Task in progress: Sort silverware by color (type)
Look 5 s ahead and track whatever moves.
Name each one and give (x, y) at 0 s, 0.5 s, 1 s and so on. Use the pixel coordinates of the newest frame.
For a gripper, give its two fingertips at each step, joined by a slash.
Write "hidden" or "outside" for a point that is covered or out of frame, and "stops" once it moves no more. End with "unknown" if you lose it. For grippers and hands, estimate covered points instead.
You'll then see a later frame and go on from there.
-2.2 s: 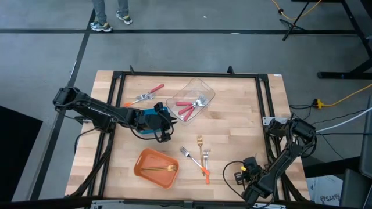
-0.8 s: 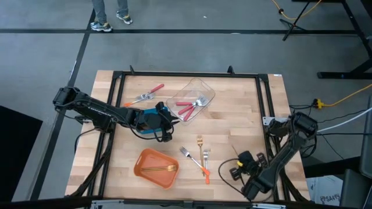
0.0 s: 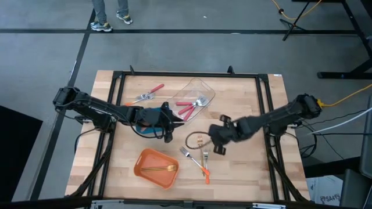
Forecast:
gold fork: (213, 134) (206, 129) (205, 129) (204, 129) (204, 130) (205, 131) (205, 131) (205, 131) (204, 131) (200, 136) (195, 143)
robot's left gripper: (184, 121)/(184, 123) (188, 119)/(188, 125) (194, 120)/(195, 126) (203, 127)/(203, 133) (199, 126)/(200, 132) (199, 129)/(200, 134) (200, 131)/(200, 134) (200, 133)/(200, 133) (200, 132)/(200, 133) (199, 135)/(199, 135) (192, 139)/(192, 139)
robot's right gripper: (214, 136)/(214, 136) (203, 129)/(203, 129) (205, 131)/(205, 131) (208, 133)/(208, 133) (208, 133)/(208, 133) (208, 133)/(208, 133) (208, 133)/(208, 133) (208, 133)/(208, 133) (208, 133)/(208, 131) (210, 130)/(210, 126) (217, 116)/(217, 113)

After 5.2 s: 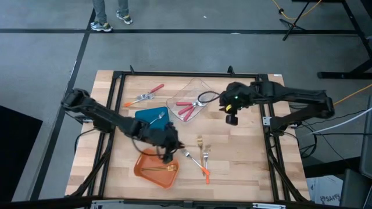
gold fork: (194, 146) (168, 162) (159, 166) stops
robot's left gripper: (185, 146)/(185, 146) (155, 164)/(155, 164) (151, 165)/(151, 166) (153, 165)/(153, 166) (153, 165)/(153, 167) (152, 165)/(153, 168) (152, 166)/(152, 169) (158, 167)/(158, 170) (166, 159)/(166, 163) (175, 132)/(176, 134) (168, 102)/(169, 104)

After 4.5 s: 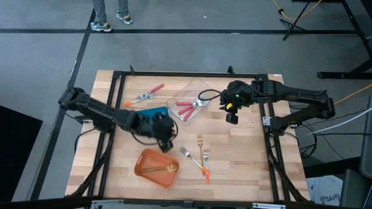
robot's left gripper: (175, 132)/(176, 134) (168, 102)/(169, 104) (154, 89)/(156, 91) (149, 97)/(151, 98) (145, 101)/(147, 102) (141, 98)/(142, 100) (137, 93)/(139, 94) (144, 97)/(146, 98) (144, 96)/(145, 98) (142, 100)/(143, 102) (142, 101)/(143, 103)

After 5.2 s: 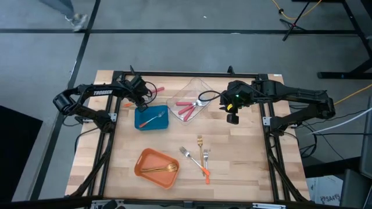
orange-handled fork: (139, 101) (140, 102) (141, 103) (143, 99) (147, 91) (152, 88) (153, 96) (146, 110) (145, 117) stops
robot's left gripper: (142, 101)/(143, 103) (142, 102)/(142, 102) (144, 102)/(144, 102) (148, 96)/(148, 96) (152, 87)/(152, 87) (158, 82)/(158, 83) (159, 92)/(159, 93) (150, 107)/(150, 108) (149, 116)/(149, 116) stops

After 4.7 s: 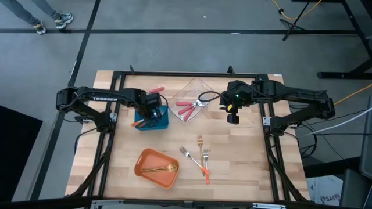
robot's left gripper: (151, 117)/(151, 117) (152, 115)/(152, 116) (153, 117)/(153, 117) (153, 117)/(153, 118) (153, 117)/(154, 119) (153, 115)/(154, 117) (156, 115)/(157, 117) (163, 118)/(165, 120) stops
robot's right gripper: (220, 108)/(221, 105) (221, 109)/(221, 106) (221, 112)/(221, 109) (221, 112)/(222, 109) (221, 112)/(222, 109) (221, 112)/(222, 109) (221, 113)/(221, 110) (217, 124)/(216, 121) (213, 132)/(211, 128) (203, 139)/(201, 136) (201, 143)/(199, 141)

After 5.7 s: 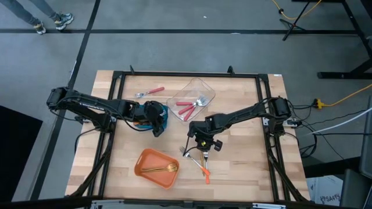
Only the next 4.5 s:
gold fork: (201, 154) (201, 154) (199, 154) (199, 154) (199, 151) (195, 144) (187, 137) (166, 150) (160, 170) (159, 170)
orange-handled fork: (195, 161) (195, 161) (191, 161) (187, 162) stops
robot's left gripper: (164, 118)/(166, 121) (164, 118)/(166, 121) (164, 118)/(166, 121) (164, 118)/(166, 121) (165, 118)/(166, 121) (165, 121)/(166, 124) (162, 124)/(163, 127) (157, 114)/(158, 117) (157, 112)/(158, 114) (156, 108)/(158, 111)
robot's right gripper: (201, 148)/(198, 146) (202, 150)/(199, 148) (202, 150)/(200, 149) (201, 149)/(201, 149) (204, 144)/(204, 144) (206, 137)/(206, 137) (191, 135)/(191, 135) (170, 147)/(170, 147) (164, 167)/(164, 167) (162, 169)/(162, 169)

